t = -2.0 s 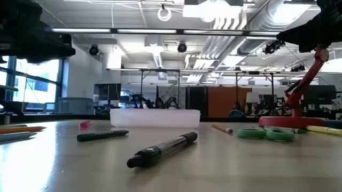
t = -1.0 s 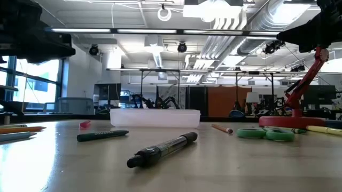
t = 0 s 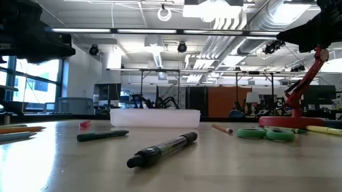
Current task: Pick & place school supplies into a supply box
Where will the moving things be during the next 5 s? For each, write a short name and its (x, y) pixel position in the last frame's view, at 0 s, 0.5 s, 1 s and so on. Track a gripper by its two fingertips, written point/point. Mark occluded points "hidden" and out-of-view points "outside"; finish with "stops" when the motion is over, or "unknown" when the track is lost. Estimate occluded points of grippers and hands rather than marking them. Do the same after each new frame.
robot's left gripper: (75, 52)/(71, 52) (75, 52)/(71, 52) (78, 24)/(75, 23) (77, 27)/(74, 26) (89, 22)/(87, 20) (91, 55)/(92, 53) (91, 58)/(91, 57) (92, 47)/(93, 46) (91, 47)/(92, 45) stops
robot's right gripper: (277, 36)/(277, 36) (277, 36)/(277, 36) (277, 36)/(277, 36) (277, 36)/(277, 36) (277, 35)/(277, 35) (284, 3)/(284, 3) (276, 13)/(276, 13) (275, 12)/(275, 12) (257, 25)/(256, 26) (263, 62)/(262, 63) (335, 95)/(337, 98)

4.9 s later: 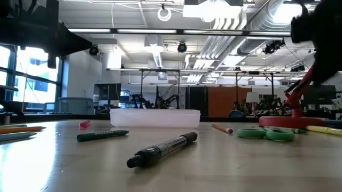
yellow marker: (325, 130) (325, 130) (325, 130) (327, 130) (327, 130) (323, 130) (318, 130) (313, 130) (309, 130) (223, 88) hidden
green crayon: (286, 130) (286, 130) (286, 130) (286, 130) (286, 130) (286, 130) (286, 130) (286, 130) (286, 130) (261, 129) (261, 129)
robot's left gripper: (92, 45)/(92, 43) (91, 46)/(92, 43) (91, 47)/(91, 45) (91, 47)/(91, 45) (91, 48)/(92, 46) (90, 60)/(91, 59) stops
robot's right gripper: (315, 83)/(316, 87) outside (324, 124)/(333, 125) (313, 123)/(322, 123) (318, 139)/(327, 138) (320, 140)/(327, 138) (318, 140)/(322, 138) (290, 136)/(291, 136) (287, 133)/(287, 133) (204, 88)/(205, 87) (144, 97)/(145, 97)

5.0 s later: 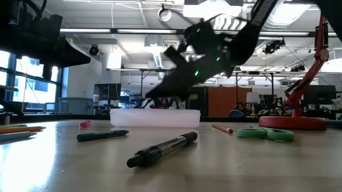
robot's right gripper: (144, 97)/(145, 97) (136, 106)/(138, 104) (154, 63)/(155, 63) (268, 69)/(265, 72) outside outside outside (316, 132)/(316, 131) (283, 140)/(285, 138) (278, 139)/(280, 138) (266, 128)/(267, 128)

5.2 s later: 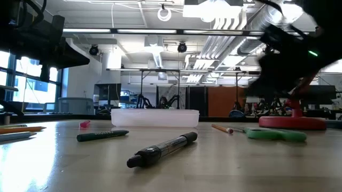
robot's left gripper: (89, 62)/(90, 59) (89, 61)/(90, 59) (89, 62)/(90, 60) (90, 62)/(90, 59) (92, 65)/(92, 63) (90, 57)/(89, 56) (100, 90)/(99, 89) (103, 99)/(101, 98) (102, 103)/(93, 101) (93, 110)/(81, 109) (92, 127)/(78, 127)
robot's right gripper: (235, 91)/(235, 91) (154, 69)/(154, 69) (135, 104)/(136, 103) (131, 93)/(133, 92) (129, 55)/(130, 55) (128, 40)/(129, 40) (129, 42)/(129, 42) (130, 44)/(130, 44) stops

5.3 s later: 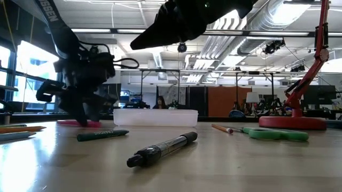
translucent supply box with orange lid: (156, 118) (156, 118) (156, 118) (156, 118) (156, 118) (156, 118) (156, 118) (153, 116) (151, 115) (148, 113) (148, 113)
pink pen: (79, 123) (82, 123) (83, 123) (86, 124) (85, 124) stops
robot's left gripper: (93, 132)/(80, 131) (97, 132)/(93, 131) (97, 132)/(94, 131) (111, 127)/(106, 123) (124, 73)/(121, 68) outside outside outside outside stops
robot's right gripper: (131, 46)/(131, 47) (134, 51)/(134, 51) (134, 51)/(134, 51) (134, 78)/(136, 78) (119, 78)/(126, 79) (86, 104)/(99, 102) (83, 117)/(95, 116) (74, 116)/(87, 114) (81, 88)/(93, 88) (127, 86)/(134, 80) (140, 72)/(145, 69)

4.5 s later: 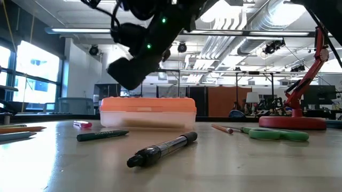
robot's left gripper: outside outside outside outside outside (109, 3)/(109, 0) (102, 16)/(101, 14) (98, 19)/(98, 18) (101, 16)/(101, 16) (105, 13)/(105, 11) (104, 11)/(104, 9)
robot's right gripper: (127, 86)/(134, 80) (140, 72)/(145, 69) (167, 115)/(168, 114) (168, 111)/(168, 111) (164, 81)/(164, 81) (162, 81)/(162, 81) (148, 63)/(148, 63) (119, 46)/(119, 46) (117, 61)/(124, 65) (77, 86)/(91, 87) (76, 109)/(90, 108)

